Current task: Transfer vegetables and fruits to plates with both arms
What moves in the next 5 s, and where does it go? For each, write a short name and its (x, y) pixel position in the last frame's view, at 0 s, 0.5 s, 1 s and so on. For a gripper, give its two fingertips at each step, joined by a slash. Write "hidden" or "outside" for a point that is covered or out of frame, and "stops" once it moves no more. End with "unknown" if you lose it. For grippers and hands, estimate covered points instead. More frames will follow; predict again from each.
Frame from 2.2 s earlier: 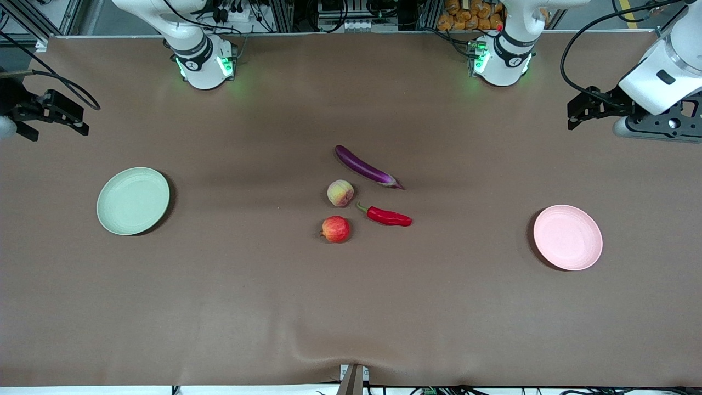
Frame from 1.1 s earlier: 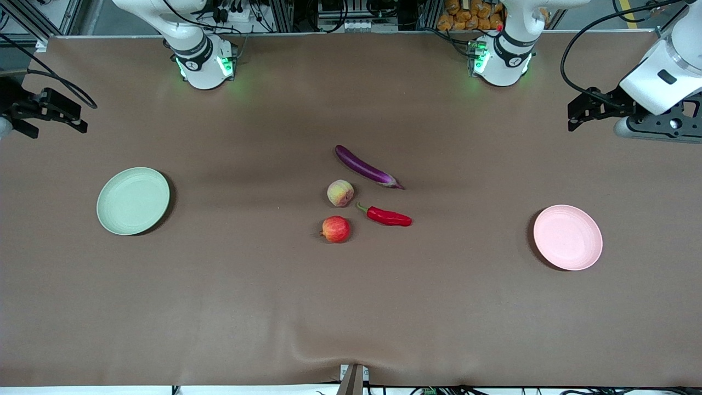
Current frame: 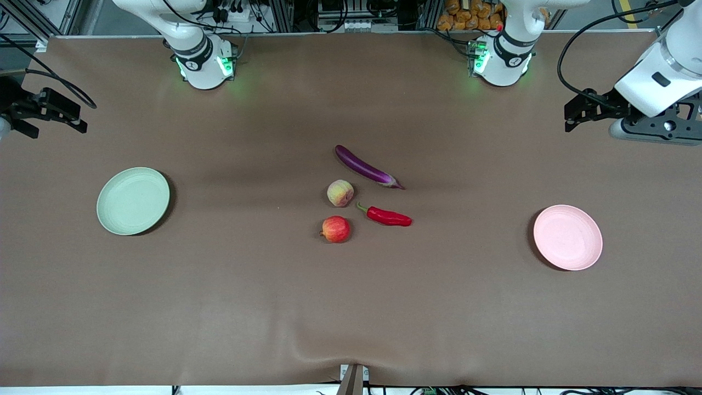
red chili pepper: (386, 216) (386, 216) (386, 216) (386, 216) (386, 216) (386, 216) (386, 216) (385, 217) (385, 219) (398, 231) (487, 255)
robot's left gripper: (567, 130)/(614, 134) (553, 156)/(597, 161) (519, 174)/(560, 176) (429, 187)/(465, 183) (390, 199)/(420, 186) (385, 227)/(407, 208) (391, 234)/(407, 211) (392, 233)/(407, 210) (395, 230)/(402, 220) (409, 245)/(414, 236) (507, 272)/(507, 260)
robot's right gripper: (40, 134)/(84, 129) (40, 134)/(84, 129) (36, 134)/(81, 129) (37, 134)/(81, 129) (37, 134)/(81, 129) (37, 134)/(81, 129) (37, 134)/(81, 129) (38, 133)/(82, 128) (39, 132)/(83, 127) (43, 129)/(86, 124) (56, 122)/(97, 116)

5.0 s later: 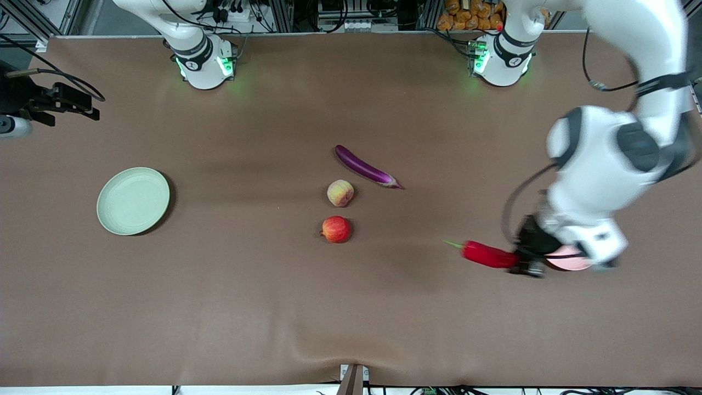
red chili pepper: (490, 256) (587, 254) (586, 232) (582, 227) hidden hidden hidden hidden hidden hidden (575, 234)
red pomegranate: (336, 229) (336, 229) (336, 229) (336, 229) (336, 229) (334, 230) (330, 231) (326, 232) (283, 224) (207, 208) (131, 193)
robot's left gripper: (513, 273)/(513, 261) (621, 271)/(618, 259) (606, 250)/(610, 240) (597, 246)/(606, 240) (597, 255)/(608, 250) (594, 256)/(605, 253) (587, 254)/(598, 251) (574, 255)/(605, 248) (575, 257)/(609, 249) (582, 258)/(619, 254) (607, 239)/(650, 239)
robot's right gripper: (57, 122)/(97, 116) (84, 152)/(121, 146) (151, 179)/(186, 181) (239, 198)/(270, 207) (314, 212)/(338, 227) (320, 218)/(342, 235) (326, 220)/(346, 238) (328, 223)/(345, 239) (284, 219)/(304, 237) (183, 205)/(210, 214) (109, 188)/(134, 190)

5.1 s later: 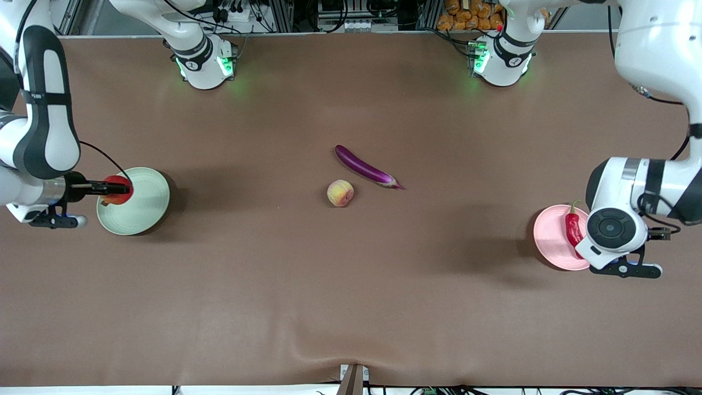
robot's left gripper: (608, 234)/(651, 235) (598, 203)/(645, 201) (557, 171)/(600, 168) (478, 166)/(516, 158) (413, 173)/(445, 160) (386, 179)/(411, 161) (374, 188)/(393, 167) (369, 186)/(384, 163) (366, 189)/(380, 168) (364, 188)/(379, 167) (368, 185)/(374, 177)
robot's right gripper: (103, 189)/(127, 189) (95, 190)/(119, 189) (101, 189)/(124, 187) (103, 189)/(126, 187) (105, 190)/(127, 188) (104, 190)/(128, 187) (104, 189)/(128, 187) (104, 188)/(127, 185) (99, 187)/(121, 183) (102, 181)/(124, 180) (138, 183)/(161, 188)

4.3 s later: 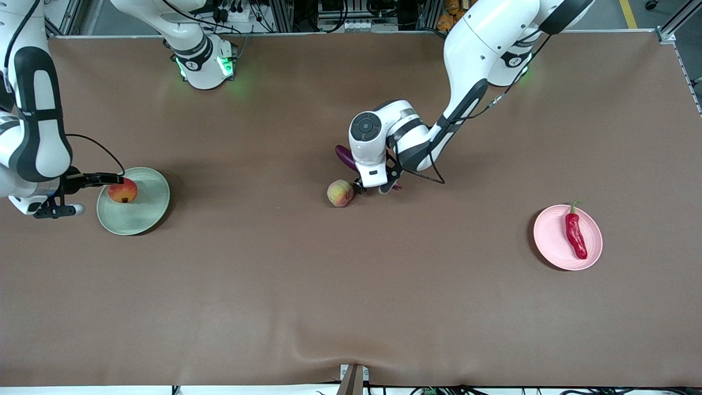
purple eggplant: (366, 168) (365, 170) (370, 170) (389, 164) (443, 184) (498, 206) (536, 222) (552, 234) (556, 240) stops
yellowish peach: (340, 193) (340, 193) (340, 193) (340, 193) (340, 193) (340, 193) (338, 194) (311, 195) (242, 197) (171, 201) (139, 206)
robot's left gripper: (364, 189)/(379, 167) (367, 186)/(376, 174) (375, 185)/(381, 177) (396, 180)/(403, 170) (450, 206)/(458, 197) (510, 228)/(521, 222) (532, 239)/(544, 234) (554, 254)/(566, 250) (559, 257)/(571, 252) (560, 257)/(571, 253) (550, 260)/(579, 250)
robot's right gripper: (100, 183)/(121, 180) (124, 183)/(147, 185) (176, 182)/(200, 193) (248, 182)/(270, 199) (314, 189)/(332, 208) (332, 185)/(350, 203) (328, 183)/(346, 199) (307, 188)/(324, 200) (236, 193)/(257, 201) (140, 200)/(162, 201) (135, 208)/(155, 208)

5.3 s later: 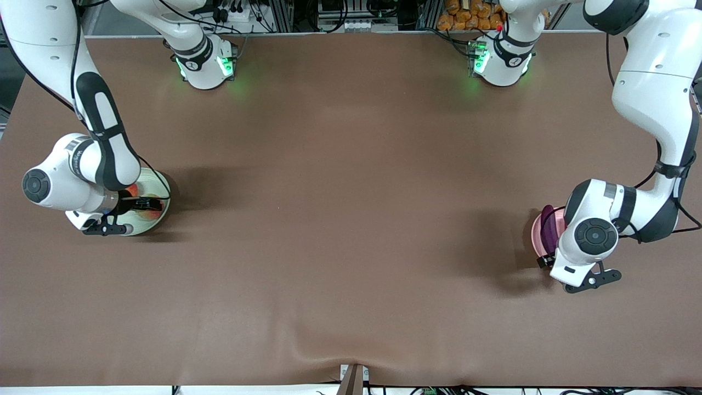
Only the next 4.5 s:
robot's left gripper: (550, 263)/(581, 252) (552, 250)/(587, 238) (554, 227)/(592, 211) (570, 197)/(612, 183) (581, 152)/(628, 150) (584, 127)/(633, 130) (581, 118)/(629, 120) stops
robot's right gripper: (139, 208)/(158, 207) (128, 203)/(154, 200) (108, 189)/(134, 186) (81, 193)/(114, 183) (47, 158)/(90, 151) (31, 134)/(75, 134) (18, 129)/(66, 128) (23, 135)/(70, 132) stops

